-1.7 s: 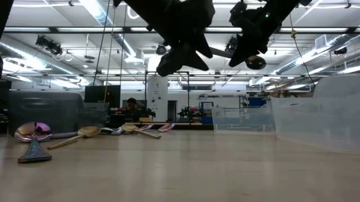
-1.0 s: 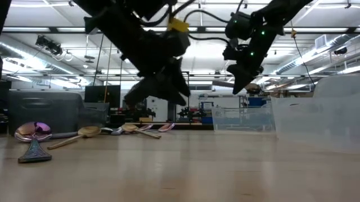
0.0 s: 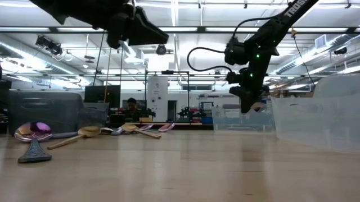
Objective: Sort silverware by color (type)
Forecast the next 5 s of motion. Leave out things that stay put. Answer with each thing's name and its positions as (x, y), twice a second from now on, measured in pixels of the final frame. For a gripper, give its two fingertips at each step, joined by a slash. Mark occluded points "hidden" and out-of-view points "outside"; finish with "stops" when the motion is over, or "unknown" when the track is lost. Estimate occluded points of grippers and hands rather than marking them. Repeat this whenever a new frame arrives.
metal spoon with gray handle: (244, 107) (245, 108) (246, 116) (246, 127) stops
shiny pink metal spoon: (154, 130) (154, 130) (154, 130) (154, 130) (154, 130) (154, 130) (154, 130) (154, 130) (157, 127) (164, 122) (171, 117)
wooden spoon: (141, 131) (141, 131) (141, 131) (141, 131) (141, 131) (141, 131) (141, 131) (141, 132) (143, 131) (146, 128) (150, 125)
wooden spoon: (141, 132) (141, 132) (141, 132) (141, 132) (141, 132) (141, 132) (141, 132) (141, 132) (142, 132) (145, 131) (148, 131)
robot's left gripper: (168, 37)/(167, 40) (164, 32)/(164, 33) (164, 32)/(164, 33) (164, 33)/(164, 34) (153, 49)/(156, 51) (138, 90)/(142, 89) (146, 101)/(150, 101) (154, 123)/(159, 123) (155, 132)/(160, 132) (155, 135)/(156, 136) (174, 116)/(174, 116)
robot's right gripper: (244, 113)/(245, 113) (245, 115)/(247, 114) (246, 115)/(247, 115) (247, 111)/(251, 110) (229, 76)/(234, 77) (210, 39)/(214, 42) (234, 38)/(237, 39) (247, 37)/(250, 37) (250, 39)/(253, 40) (249, 38)/(252, 38) (247, 35)/(250, 36)

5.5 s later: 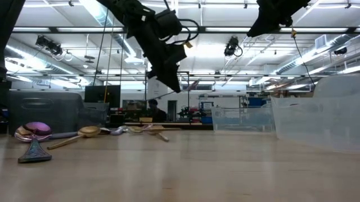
shiny pink metal spoon: (174, 92) (156, 85) (125, 85) (92, 85) (56, 91) (57, 97) hidden hidden hidden hidden hidden
robot's left gripper: (178, 91)/(178, 91) (160, 85)/(161, 85) (131, 82)/(131, 82) (93, 81)/(94, 82) (61, 96)/(62, 96) (65, 108)/(65, 108) (65, 117)/(67, 118) (88, 94)/(91, 95) (80, 74)/(83, 70) (1, 76)/(6, 73) outside
robot's right gripper: (248, 35)/(252, 36) (248, 36)/(252, 37) (248, 36)/(251, 37) (247, 36)/(251, 37) (247, 35)/(250, 36) (247, 35)/(250, 36) (246, 35)/(250, 36) (246, 35)/(249, 36) (246, 35)/(249, 36) (243, 28)/(246, 30) (237, 20)/(240, 21)

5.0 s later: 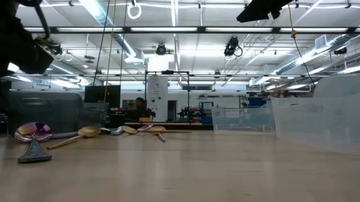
iridescent spoon with ornate handle: (34, 142) (34, 142) (34, 142) (40, 144) (47, 146) stops
wooden spoon: hidden hidden (2, 136) (9, 120) (24, 99) (53, 92) (114, 84) (153, 59) (178, 42) (194, 13) (205, 3)
robot's left gripper: outside outside outside outside (4, 100)/(5, 99) (60, 93)/(61, 92) (119, 83)/(119, 82) (162, 60)/(163, 60) (179, 42)/(179, 42) (195, 18)/(195, 19) outside
robot's right gripper: (237, 20)/(240, 21) (238, 20)/(240, 21) (237, 18)/(239, 20) (237, 19)/(239, 20) (237, 19)/(239, 20) (235, 26)/(237, 28) (234, 43)/(236, 46) (235, 43)/(236, 47) (240, 27)/(240, 32) (232, 18)/(231, 22) (219, 5)/(219, 8)

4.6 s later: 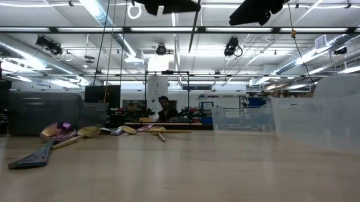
wooden spoon: (198, 7) (206, 2) (210, 1) (210, 1) (209, 2) (225, 13) (265, 40) (308, 66) (328, 92) (323, 124) (318, 138)
robot's left gripper: (199, 8)/(199, 8) outside outside outside outside (199, 6)/(202, 5) (187, 40)/(190, 37) (186, 38)/(188, 34) (186, 35)/(188, 30) (186, 33)/(187, 28) (163, 69)/(165, 66)
robot's right gripper: (231, 21)/(230, 25) (214, 3)/(215, 6) outside outside outside (221, 5)/(221, 6) (268, 55)/(269, 56) (329, 69)/(330, 70) (359, 100)/outside (346, 101)/(352, 102) (292, 63)/(294, 67)

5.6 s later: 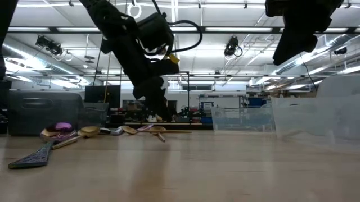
wooden spoon: (156, 131) (155, 131) (168, 108) (194, 58) (205, 23) (211, 2) (217, 2) (243, 13) (288, 37) (332, 62) hidden
robot's left gripper: (169, 118)/(170, 120) (168, 134)/(166, 136) (173, 117)/(173, 118) (221, 24)/(222, 24) outside outside outside outside (226, 15)/(227, 8) (225, 17)/(226, 9) (224, 24)/(225, 15)
robot's right gripper: (275, 61)/(276, 65) (275, 61)/(275, 66) (275, 63)/(275, 68) (247, 36)/(247, 40) outside outside outside (234, 5)/(233, 5) (304, 52)/(301, 51) (326, 64)/(323, 65) (331, 100)/(331, 101)

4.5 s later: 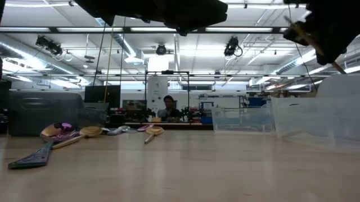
wooden spoon: (318, 138) (321, 138) (324, 138) stops
wooden spoon: (153, 134) (153, 134) (153, 134) (153, 134) (153, 134) (153, 134) (155, 135) (169, 112) (204, 53) (216, 9) (215, 3)
large translucent plastic bin: (328, 117) (331, 117) (334, 117) (337, 117) stops
robot's left gripper: (225, 17)/(226, 9) (224, 24)/(225, 15) (200, 73)/(198, 68) (162, 111)/(158, 112) (160, 122)/(151, 125) (160, 129)/(150, 131) (156, 137)/(146, 140) (152, 135)/(151, 135) (201, 58)/(201, 58) (218, 7)/(218, 7) outside
robot's right gripper: (326, 64)/(323, 65) (331, 100)/(331, 101) (332, 115)/(334, 117) (307, 76)/(307, 82) (278, 48)/(277, 56) (283, 33)/(280, 43) (279, 29)/(276, 40) (267, 26)/(264, 37) outside/(232, 3) outside outside

